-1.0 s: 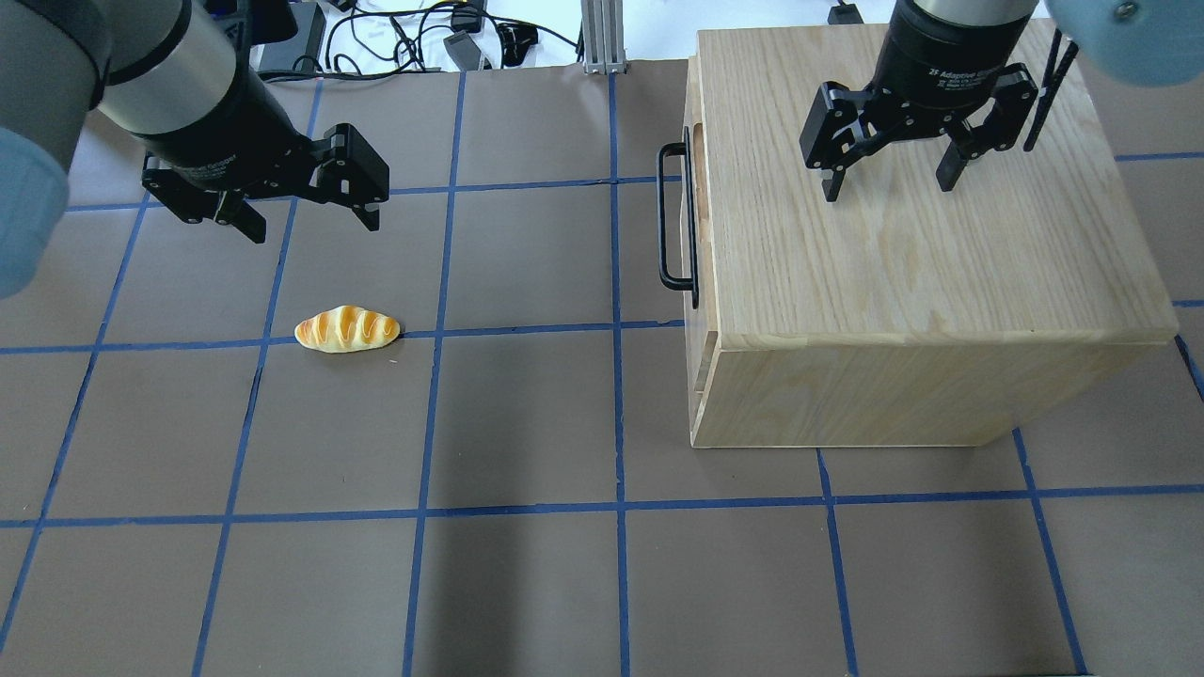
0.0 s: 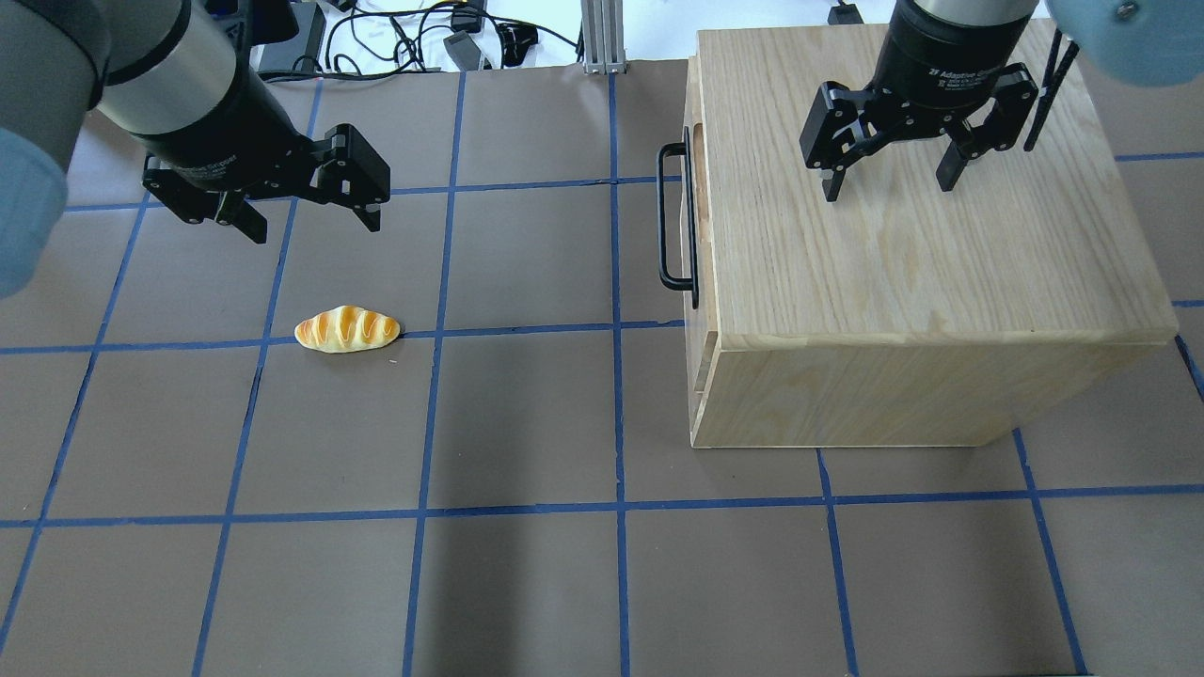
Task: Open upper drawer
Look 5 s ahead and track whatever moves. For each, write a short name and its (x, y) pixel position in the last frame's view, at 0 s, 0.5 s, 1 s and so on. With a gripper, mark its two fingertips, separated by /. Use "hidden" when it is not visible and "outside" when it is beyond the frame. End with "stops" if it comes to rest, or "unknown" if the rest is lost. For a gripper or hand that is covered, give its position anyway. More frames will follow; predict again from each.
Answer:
wooden upper drawer with black handle: (792, 222) (792, 222) (792, 222) (792, 222) (792, 222) (786, 222) (724, 223) (661, 225) (604, 226) stops
robot's left gripper: (269, 234)/(374, 223) (269, 234)/(374, 223) (291, 239)/(392, 229) (420, 245)/(510, 239) (563, 242)/(648, 234) (604, 239)/(685, 229) (575, 241)/(653, 235) (487, 236)/(561, 224) (393, 225)/(466, 206) (326, 217)/(404, 200) (251, 212)/(346, 196)

